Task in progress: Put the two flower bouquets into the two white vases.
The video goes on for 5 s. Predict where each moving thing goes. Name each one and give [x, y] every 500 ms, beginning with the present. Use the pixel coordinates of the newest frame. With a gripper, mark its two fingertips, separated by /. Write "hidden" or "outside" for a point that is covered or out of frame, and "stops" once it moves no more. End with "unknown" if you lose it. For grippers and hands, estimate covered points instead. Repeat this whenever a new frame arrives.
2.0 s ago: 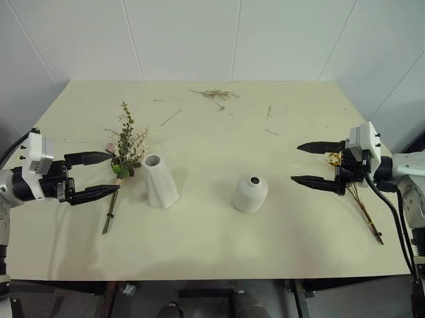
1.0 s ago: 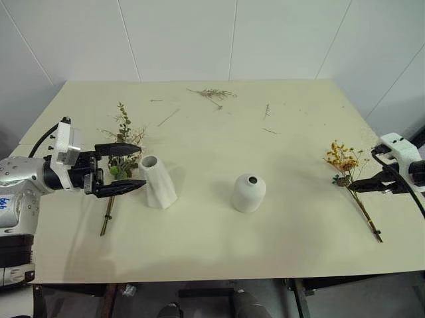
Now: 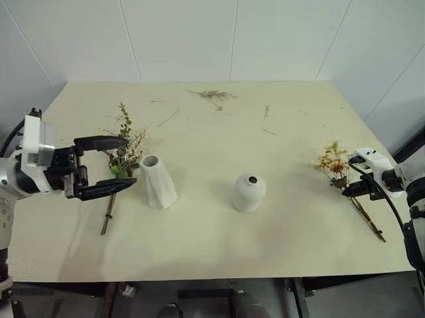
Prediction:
yellow flower bouquet: [345, 182] [352, 89] [315, 73] [302, 86] [301, 86] [310, 89] [316, 89] [317, 86] [317, 83] [318, 90] [312, 101]
left gripper: [129, 141]/[137, 180] [137, 135]/[140, 171] [136, 133]/[140, 165] [133, 135]/[140, 165] [133, 135]/[140, 165] [132, 136]/[140, 166] [134, 133]/[141, 165] stops
right gripper: [343, 192]/[341, 193] [335, 118]/[333, 120] [280, 108]/[278, 111] [266, 123]/[264, 126] [265, 122]/[263, 125] [272, 125]/[270, 127] [277, 124]/[275, 127] [279, 123]/[277, 125] [279, 120]/[277, 123] [281, 126]/[279, 129] [278, 134]/[276, 137]

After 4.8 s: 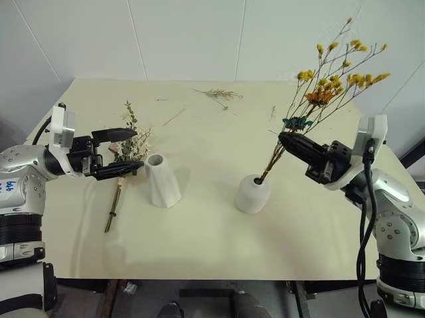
yellow flower bouquet: [315, 101] [308, 102] [305, 103] [306, 101] [300, 105] [295, 127] [280, 135] [271, 134] stops
left gripper: [137, 133]/[144, 163] [137, 133]/[144, 163] [137, 133]/[144, 162] [137, 133]/[144, 163] [136, 133]/[144, 163] [136, 133]/[144, 163] [109, 137]/[121, 165] [101, 154]/[112, 174] [118, 180]/[124, 187] [130, 190]/[135, 192] [127, 186]/[130, 187]
right gripper: [280, 134]/[278, 136] [274, 135]/[272, 138] [272, 136]/[270, 138] [273, 134]/[271, 137] [269, 137]/[267, 140] [267, 147]/[263, 156] [293, 147]/[282, 169] [309, 142]/[296, 172] [307, 137]/[297, 171] [310, 134]/[302, 175] [311, 132]/[304, 177]

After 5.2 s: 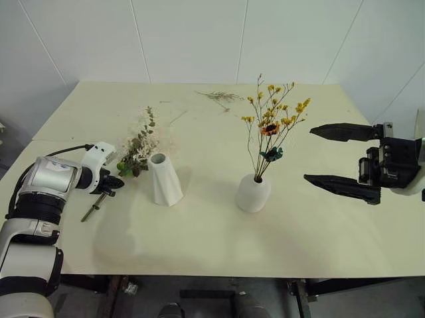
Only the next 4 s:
pink and white flower bouquet: [129, 159] [96, 56] [71, 26] [101, 45] [122, 50] [125, 60] [112, 83] [120, 100] [125, 114]
left gripper: [122, 183]/[124, 184] [112, 105]/[115, 106] [108, 62]/[112, 62] [137, 85]/[141, 86] [154, 92]/[159, 95] [159, 105]/[164, 108] [163, 115]/[171, 127] [143, 138]/[157, 167] [133, 144]/[141, 178]
right gripper: [309, 131]/[303, 176] [304, 127]/[295, 166] [304, 125]/[293, 161] [303, 127]/[291, 162] [302, 126]/[289, 161] [300, 120]/[286, 156] [300, 120]/[285, 155] [299, 123]/[284, 157] [297, 126]/[285, 160]

